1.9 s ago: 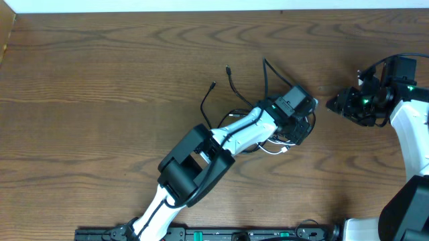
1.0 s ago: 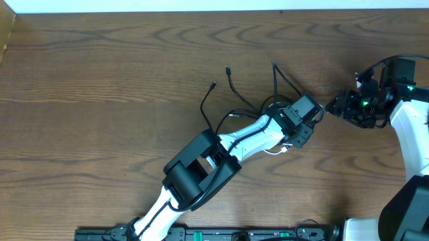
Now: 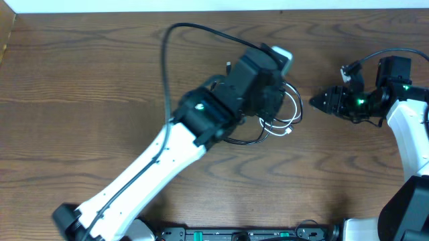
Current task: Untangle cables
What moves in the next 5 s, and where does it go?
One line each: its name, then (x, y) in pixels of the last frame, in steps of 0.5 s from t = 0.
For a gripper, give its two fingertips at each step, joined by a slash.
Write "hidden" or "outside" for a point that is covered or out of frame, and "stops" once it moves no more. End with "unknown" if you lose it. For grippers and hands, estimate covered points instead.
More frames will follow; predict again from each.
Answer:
white cable: (278, 111) (266, 108) (258, 116) (270, 114) (296, 105) (294, 97) (304, 68) (336, 48) (344, 42) (363, 47) (352, 44)
black cable with large USB plug: (258, 107) (246, 107) (242, 111) (253, 114) (284, 119) (287, 122) (283, 114) (302, 106) (312, 108) (315, 108) (316, 108)
black cable with small plugs: (239, 119) (232, 119) (228, 122) (237, 121) (263, 117) (266, 118) (267, 114) (281, 108) (287, 113) (291, 115) (292, 115)
robot's left gripper: (275, 86)/(277, 87) (248, 72)/(250, 73) (248, 74)/(249, 75) (236, 80)/(239, 81) (227, 87)/(253, 92) (241, 88)/(265, 94) (244, 82)/(269, 88) (245, 83)/(269, 89) (246, 82)/(270, 88) (254, 86)/(278, 93) (296, 85)/(314, 98)
robot's right gripper: (310, 101)/(322, 105) (287, 92)/(294, 89) (259, 97)/(263, 94) (288, 102)/(288, 102) (303, 81)/(303, 81) (300, 48)/(300, 48) (309, 16)/(309, 16) outside outside outside outside

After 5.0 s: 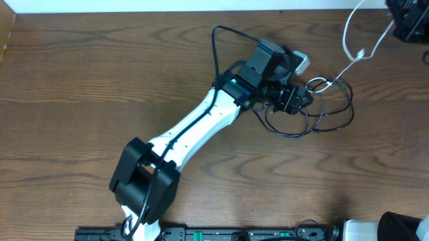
white cable: (354, 44) (333, 47) (330, 46) (325, 48) (322, 55) (328, 54) (337, 50) (345, 47) (361, 49) (365, 56) (358, 55)
black cable with large USB plug: (316, 108) (316, 109) (315, 110) (295, 108) (262, 107) (257, 109) (260, 112) (263, 115) (267, 117) stops
black cable with small plugs: (292, 115) (292, 115) (291, 116) (279, 124) (249, 123) (246, 123) (250, 124) (253, 126) (259, 127) stops
robot's left gripper: (295, 87)/(313, 99) (295, 82)/(313, 93) (299, 74)/(315, 83) (282, 99)/(283, 99) (244, 89)/(245, 89) (222, 81)/(228, 84) (210, 81)/(224, 87) (213, 84)/(227, 90) (228, 98)/(242, 104) stops
robot's right gripper: outside (338, 10)/(338, 10) (342, 21)/(342, 21) (347, 26)/(347, 26) (368, 21)/(368, 21) (390, 19)/(390, 19) outside outside outside outside outside

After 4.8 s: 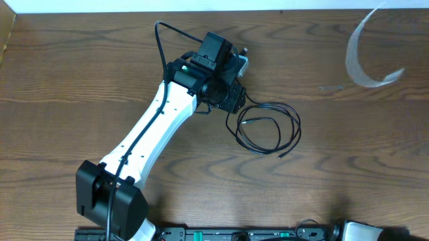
white cable: (363, 57) (350, 51) (342, 28) (417, 35) (416, 51) stops
robot's left gripper: (229, 97)/(243, 103) (229, 97)/(243, 103) (229, 97)/(243, 103) (229, 97)/(243, 103) (229, 97)/(243, 103) (229, 97)/(243, 102) (231, 98)/(245, 104) (227, 119)/(242, 121) (233, 116)/(248, 115) (236, 123)/(244, 122) (238, 125)/(239, 125)
robot's right gripper: outside outside outside outside (419, 28)/(419, 28) (426, 29)/outside (428, 18)/outside (363, 37)/(387, 50) (357, 42)/(381, 52) (357, 44)/(380, 54) (357, 46)/(380, 56)

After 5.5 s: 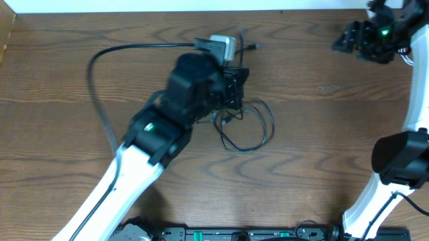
black cable with large USB plug: (245, 97) (225, 47) (181, 64) (145, 72) (143, 71) (142, 70) (175, 70) (267, 46) (371, 65) (394, 85) (401, 102)
black cable with small plugs: (241, 126) (222, 114) stops
robot's left gripper: (245, 69)/(246, 69) (205, 11)/(207, 11) outside outside outside outside (158, 33)/(161, 31) (147, 59)/(170, 50) (149, 69)/(174, 59) (152, 71)/(177, 62) (155, 72)/(179, 62)
robot's right gripper: (331, 47)/(353, 55) (300, 54)/(322, 58) (268, 60)/(284, 54) (232, 75)/(237, 57) (189, 91)/(185, 67) (161, 83)/(160, 79) (189, 56)/(189, 56) (278, 0)/(278, 0) outside outside outside

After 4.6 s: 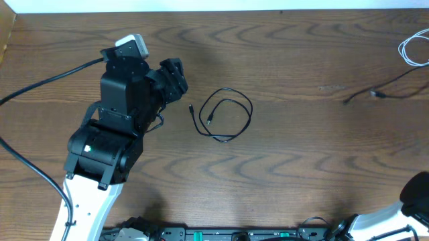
black cable with large USB plug: (395, 87) (402, 106) (399, 111) (399, 112) (401, 122) (401, 122) (401, 122) (402, 123) (406, 115) (410, 106) (407, 107)
robot's left gripper: (153, 71)/(178, 62) (155, 72)/(179, 62) (156, 72)/(178, 63) (159, 73)/(181, 65) (160, 74)/(182, 65) (160, 75)/(182, 66) (160, 76)/(182, 67) (160, 77)/(182, 69) stops
robot's right gripper: outside outside outside outside (411, 74)/outside (395, 111)/(417, 128) (399, 129)/(413, 143) (402, 131)/(402, 131) outside outside (391, 66)/(409, 90)

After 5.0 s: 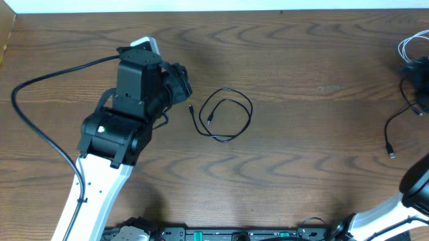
black cable with small plugs: (223, 116) (223, 116) (223, 116) (223, 116) (226, 127) (246, 112) (324, 92) (415, 83) (414, 103) (413, 124) (413, 136)
robot's left gripper: (160, 78)/(183, 71) (149, 87)/(171, 80) (132, 94)/(154, 86) (132, 100)/(154, 91) (133, 101)/(154, 92) (133, 101)/(154, 92) (133, 101)/(154, 92) (133, 99)/(154, 90) (133, 98)/(154, 89) (132, 97)/(154, 89) (127, 99)/(160, 87)
robot's right gripper: (391, 66)/(409, 90) (281, 81)/(299, 87) (244, 109)/(258, 111) (245, 122)/(251, 123) (254, 127)/(254, 127) (271, 111)/(271, 111) (343, 61)/(343, 61) outside outside outside (361, 59)/(381, 63)

